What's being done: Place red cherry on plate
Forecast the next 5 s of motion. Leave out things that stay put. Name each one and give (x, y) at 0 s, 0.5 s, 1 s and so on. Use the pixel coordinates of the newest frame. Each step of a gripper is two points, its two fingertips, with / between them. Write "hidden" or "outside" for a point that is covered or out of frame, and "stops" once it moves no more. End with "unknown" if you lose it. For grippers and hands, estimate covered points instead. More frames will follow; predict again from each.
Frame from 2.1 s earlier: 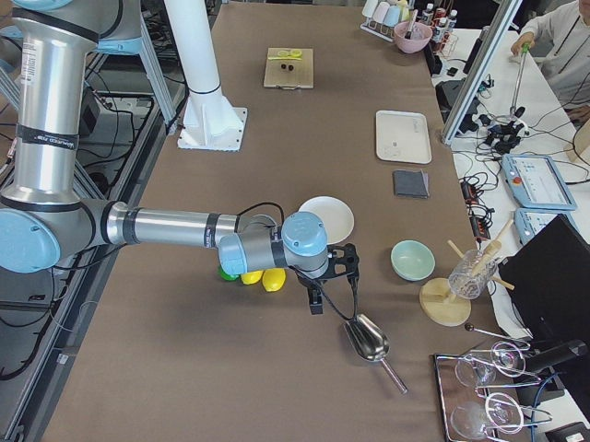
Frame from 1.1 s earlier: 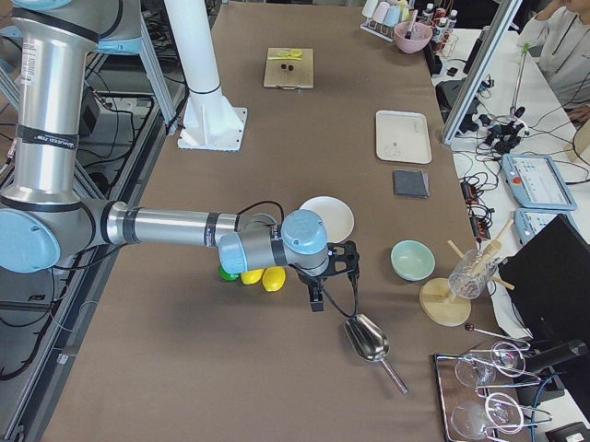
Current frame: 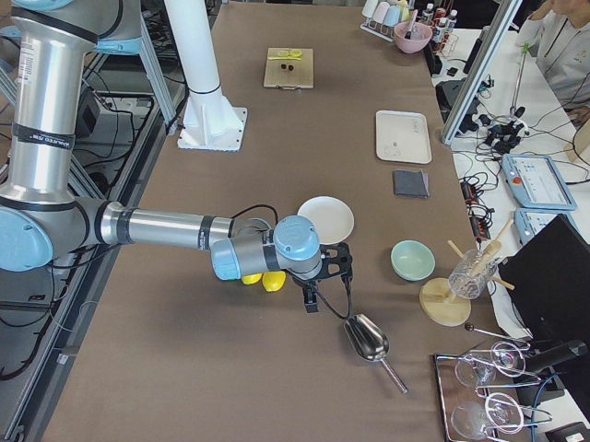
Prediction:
round white plate: (326, 220) (326, 220) (326, 220) (326, 220) (326, 220) (326, 220) (325, 217) (323, 196) (320, 156) (310, 143) (299, 131)
robot's left gripper: outside outside outside outside outside outside outside outside outside/(316, 4) (307, 17)/(307, 23) (299, 34)/(298, 42)
robot's right gripper: (310, 270)/(314, 302) (308, 266)/(313, 298) (309, 252)/(314, 281) (322, 244)/(328, 271) (335, 235)/(339, 258) (333, 234)/(336, 253) (328, 237)/(330, 246) (329, 220)/(329, 222) (322, 173)/(322, 174) (305, 143)/(305, 144) (296, 140)/(296, 141)

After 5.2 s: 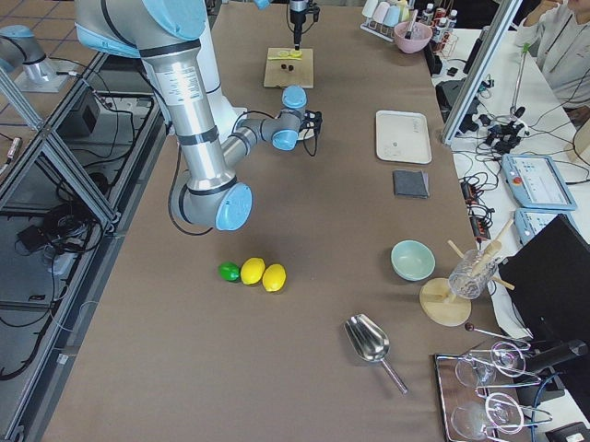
dark red cherry: (291, 67) (291, 67) (291, 67) (291, 67) (291, 67) (293, 66) (300, 80) (305, 96) (308, 110) (311, 124) (313, 129)
dark red cherry: (283, 66) (283, 66) (283, 66) (283, 66) (283, 66) (285, 69) (292, 87) (296, 101) (299, 112) (302, 123) (303, 127)
robot's left gripper: (298, 40)/(296, 48) (295, 50)/(293, 59) (293, 58)/(291, 66) (293, 62)/(291, 69) (293, 66)/(292, 68) (294, 64)/(294, 65) (303, 80)/(303, 80) (305, 96)/(305, 97) (303, 105)/(303, 107) (311, 91)/(312, 100) (330, 51)/(328, 62)
robot's right gripper: (294, 139)/(294, 140) (298, 135)/(297, 141) (308, 129)/(306, 147) (310, 129)/(307, 149) (310, 129)/(307, 149) (316, 130)/(312, 150) (330, 145)/(327, 167) (331, 169)/(329, 191) (331, 173)/(329, 195) (335, 175)/(333, 197) (342, 198)/(344, 224)

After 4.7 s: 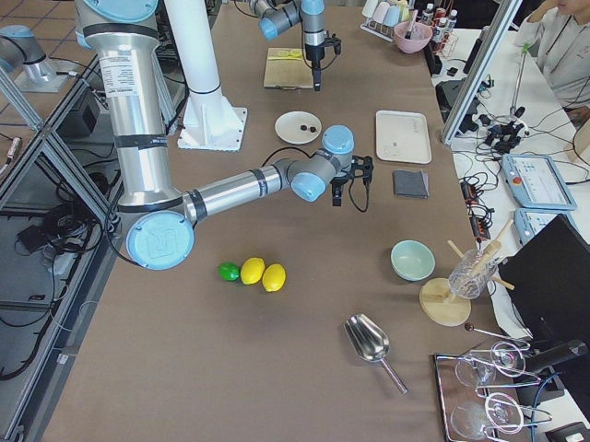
robot's left gripper: (316, 80)/(316, 90) (335, 35)/(332, 47) outside/(335, 4) outside stops
robot's right gripper: (338, 179)/(337, 202) (344, 208)/(348, 234) (342, 233)/(348, 261) (340, 237)/(346, 266) (340, 234)/(346, 263) (341, 233)/(347, 262) (341, 232)/(348, 262) (341, 233)/(347, 262) (343, 231)/(350, 260) (344, 230)/(351, 259) (343, 235)/(349, 264)

